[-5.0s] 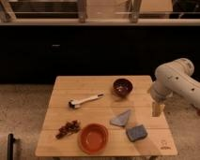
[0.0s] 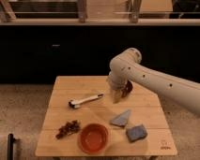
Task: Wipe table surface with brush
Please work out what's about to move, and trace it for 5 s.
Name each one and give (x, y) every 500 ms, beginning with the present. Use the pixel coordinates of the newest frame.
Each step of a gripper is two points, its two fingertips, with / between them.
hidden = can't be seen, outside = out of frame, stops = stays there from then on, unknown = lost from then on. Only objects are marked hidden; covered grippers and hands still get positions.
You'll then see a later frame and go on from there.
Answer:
robot's right gripper: (114, 101)/(107, 81) (110, 99)/(103, 79) (107, 98)/(100, 78) (106, 97)/(98, 78) (104, 96)/(96, 78) (104, 95)/(95, 77) (104, 94)/(95, 77) stops

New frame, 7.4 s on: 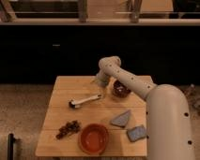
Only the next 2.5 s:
robot's right gripper: (101, 97)/(90, 84) (100, 97)/(90, 84) (100, 97)/(90, 84) (101, 98)/(90, 85) (98, 99)/(87, 86) (97, 101)/(86, 88)

